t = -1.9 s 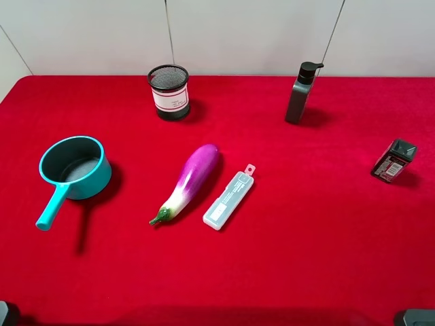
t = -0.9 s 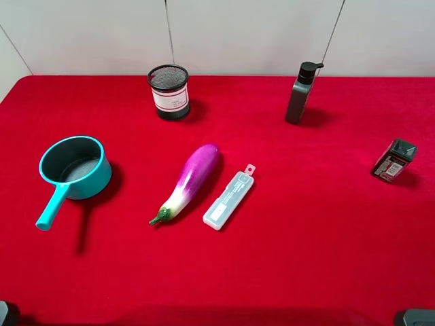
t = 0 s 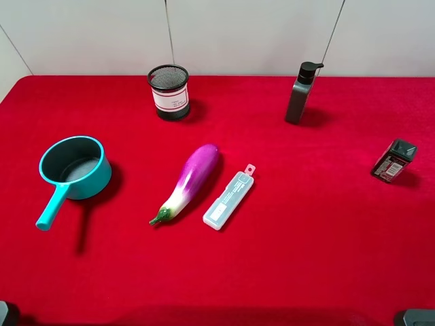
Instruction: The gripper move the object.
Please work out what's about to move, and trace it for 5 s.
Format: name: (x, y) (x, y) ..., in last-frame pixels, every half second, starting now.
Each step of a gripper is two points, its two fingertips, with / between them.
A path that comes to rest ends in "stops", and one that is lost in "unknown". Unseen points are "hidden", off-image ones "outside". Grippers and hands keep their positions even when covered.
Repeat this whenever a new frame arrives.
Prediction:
black robot gripper: outside outside outside (418, 76)/(434, 96) (399, 101)/(434, 122) (377, 127)/(432, 147) (367, 142)/(423, 164) (360, 152)/(414, 173) (366, 158)/(409, 174) (372, 162)/(402, 173) (374, 162)/(401, 173)

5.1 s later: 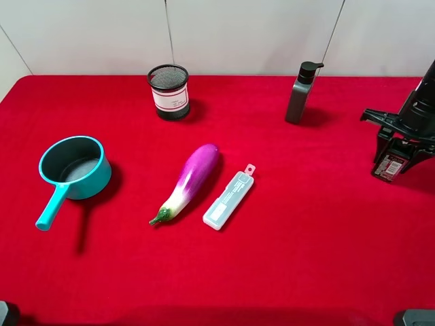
small black box with barcode label: (394, 160) (411, 147) (413, 117) (389, 64) (355, 19) (289, 20) (248, 46) (233, 71) (224, 91) (217, 103) (215, 104)
black robot gripper: (374, 162)/(402, 173) (391, 148)/(421, 161) (391, 119)/(424, 132) (364, 68)/(398, 80) (329, 23)/(364, 35) (267, 25)/(298, 32) (230, 53)/(259, 57) (218, 78)/(244, 81) (210, 98)/(234, 100) (203, 110)/(226, 112) (200, 111)/(223, 113)

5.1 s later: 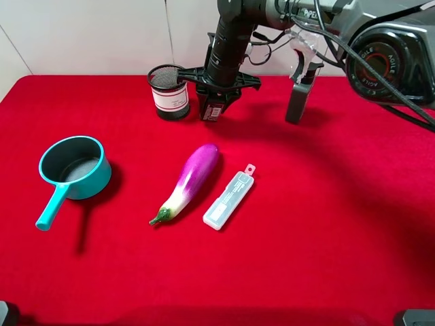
black robot gripper: (200, 111)/(223, 113) (192, 110)/(225, 113) (187, 110)/(226, 113) (189, 95)/(231, 97) (187, 68)/(233, 69) (186, 40)/(236, 40) (198, 2)/(253, 0) (217, 1)/(275, 15) (259, 0)/(313, 41) (387, 82)/(389, 111) outside

